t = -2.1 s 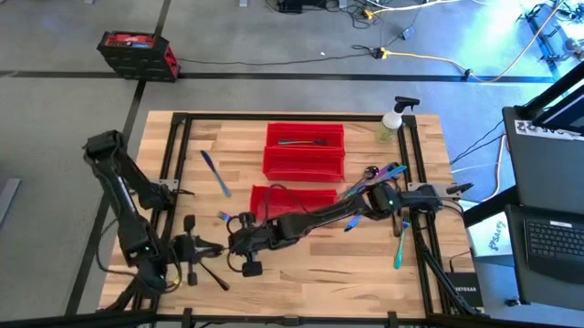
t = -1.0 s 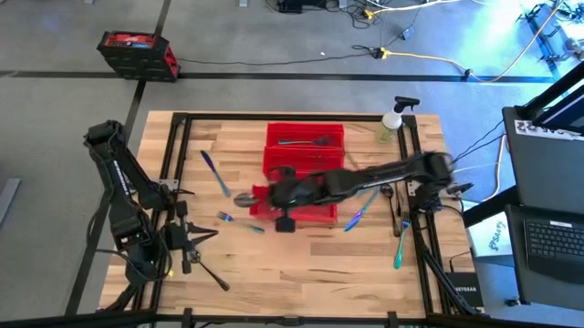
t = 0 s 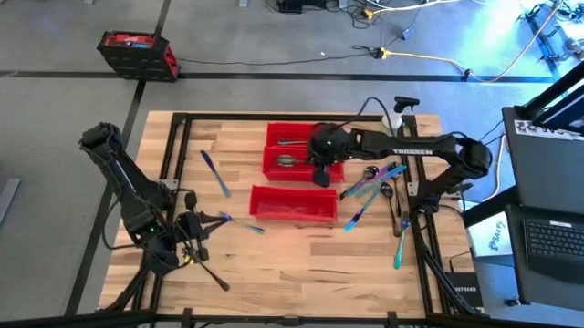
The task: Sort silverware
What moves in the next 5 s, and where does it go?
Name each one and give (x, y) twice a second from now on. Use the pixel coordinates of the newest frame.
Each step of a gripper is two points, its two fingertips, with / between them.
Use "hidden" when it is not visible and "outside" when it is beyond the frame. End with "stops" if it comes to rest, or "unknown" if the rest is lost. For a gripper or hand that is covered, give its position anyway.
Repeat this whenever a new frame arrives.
robot's left gripper: (228, 219)/(228, 219) (230, 225)/(230, 225) (227, 238)/(227, 238) (213, 261)/(212, 262) (203, 253)/(200, 260) (189, 258)/(189, 259) (186, 257)/(186, 257) (193, 263)/(193, 263) (196, 255)/(196, 255) stops
robot's right gripper: (305, 162)/(305, 162) (302, 162)/(302, 161) (299, 163)/(300, 162) (279, 204)/(279, 201) (275, 243)/(273, 234) (249, 268)/(247, 259) (234, 272)/(232, 263) (234, 268)/(232, 259) (232, 263)/(231, 254) stops

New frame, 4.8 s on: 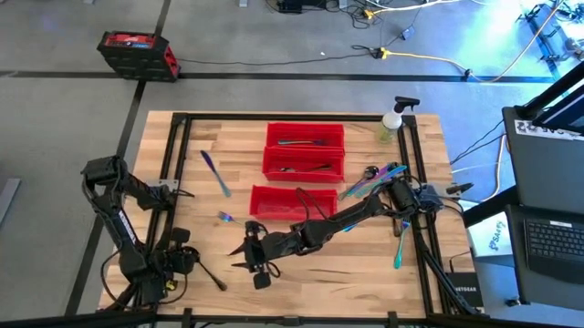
glossy black spoon: (206, 270) (203, 271) (210, 274) (216, 276) (222, 277) (228, 275) (235, 272) (238, 271) (241, 271) stops
robot's left gripper: (192, 256)/(192, 256) (194, 257)/(194, 257) (196, 265)/(196, 265) (198, 270)/(198, 270) (208, 269)/(208, 269) (215, 264)/(215, 264) (218, 265)/(218, 265) (220, 265)/(220, 265) (226, 263)/(226, 263) (228, 260)/(228, 260) (231, 259)/(231, 259)
robot's right gripper: (231, 263)/(230, 254) (231, 265)/(230, 257) (240, 282)/(236, 270) (243, 267)/(237, 250) (253, 266)/(243, 253) (258, 278)/(247, 267) (259, 284)/(248, 274) (255, 279)/(246, 270) (252, 273)/(247, 268) (253, 280)/(248, 275) (252, 280)/(249, 277)

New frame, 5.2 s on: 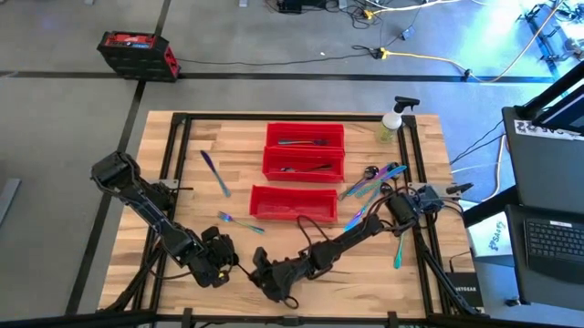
glossy black spoon: (245, 272) (245, 270) (244, 267) (243, 262) (242, 258) (268, 214) (293, 170) (309, 157) (307, 160) stops
robot's left gripper: (233, 259)/(233, 259) (236, 262)/(236, 262) (246, 255)/(246, 255) (234, 233)/(234, 233) (228, 236)/(228, 236) (221, 216)/(221, 216) (235, 187)/(235, 187) (258, 185)/(258, 185) (263, 181)/(263, 181) (263, 177)/(263, 177) (264, 175)/(264, 175)
robot's right gripper: (249, 278)/(249, 278) (247, 272)/(247, 272) (243, 270)/(243, 270) (244, 260)/(244, 260) (242, 258)/(242, 258) (275, 210)/(275, 210) (297, 162)/(297, 162) (311, 152)/(311, 152) (308, 157)/(308, 157) (301, 158)/(301, 158) (300, 158)/(298, 151)

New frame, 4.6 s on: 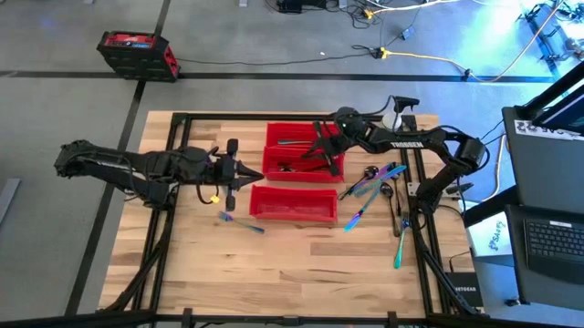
robot's left gripper: (263, 176)/(263, 176) (265, 174)/(265, 174) (263, 160)/(263, 160) (259, 147)/(259, 148) (279, 176)/(279, 176) (292, 190)/(292, 190) (296, 202)/(297, 207) (288, 214)/(285, 231) (289, 218)/(284, 234) (263, 200)/(260, 215) (233, 203)/(232, 215)
robot's right gripper: (301, 157)/(301, 157) (300, 157)/(297, 149) (300, 152)/(297, 141) (301, 147)/(298, 136) (305, 155)/(300, 145) (305, 172)/(298, 162) (290, 183)/(285, 171) (282, 203)/(280, 190) (283, 205)/(282, 193) (293, 222)/(293, 209) (294, 220)/(295, 208)

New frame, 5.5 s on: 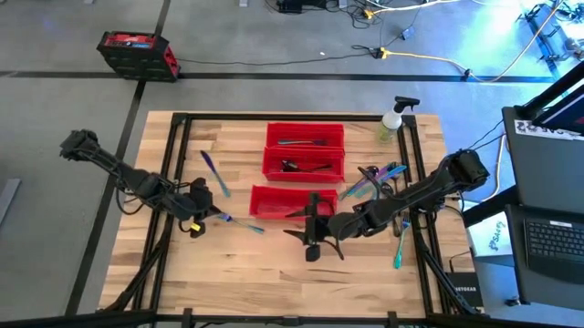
iridescent fork: (241, 222) (241, 222) (241, 222) (241, 222) (241, 220) (239, 233) (245, 237) (256, 202) (262, 175) (269, 148) (272, 142)
robot's left gripper: (220, 212)/(220, 212) (233, 223)/(233, 225) (240, 216)/(239, 228) (243, 218)/(241, 228) (241, 220)/(241, 220) (237, 237)/(237, 237) (245, 241)/(245, 241) (259, 198)/(259, 198) (252, 137)/(252, 137) (269, 140)/(269, 140) (272, 142)/(272, 142)
robot's right gripper: (284, 230)/(284, 218) (272, 238)/(272, 226) (277, 242)/(276, 230) (282, 241)/(280, 229) (283, 241)/(282, 230) (284, 240)/(283, 228) (289, 231)/(288, 218) (293, 234)/(291, 221) (292, 196)/(296, 183) (272, 174)/(278, 164) (275, 165)/(282, 157)

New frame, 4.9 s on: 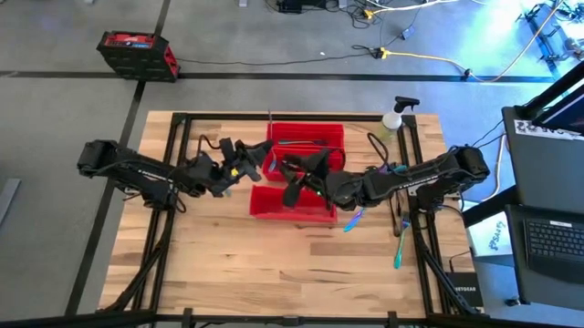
iridescent fork: (272, 142) (273, 143) (274, 146) (274, 149) (276, 152) (284, 144) (293, 135) (302, 127) (306, 126) (305, 131) (304, 137)
robot's left gripper: (273, 143)/(273, 143) (273, 145)/(273, 145) (274, 148)/(274, 148) (275, 151)/(275, 151) (275, 152)/(276, 155) (274, 149)/(278, 161) (278, 166)/(278, 181) (277, 197)/(271, 213) stops
robot's right gripper: (277, 162)/(285, 154) (269, 166)/(280, 154) (269, 163)/(276, 156) (272, 160)/(273, 159) (277, 158)/(277, 158) (287, 146)/(287, 146) (303, 129)/(303, 129) (312, 137)/(312, 137) (318, 131)/(318, 131) stops

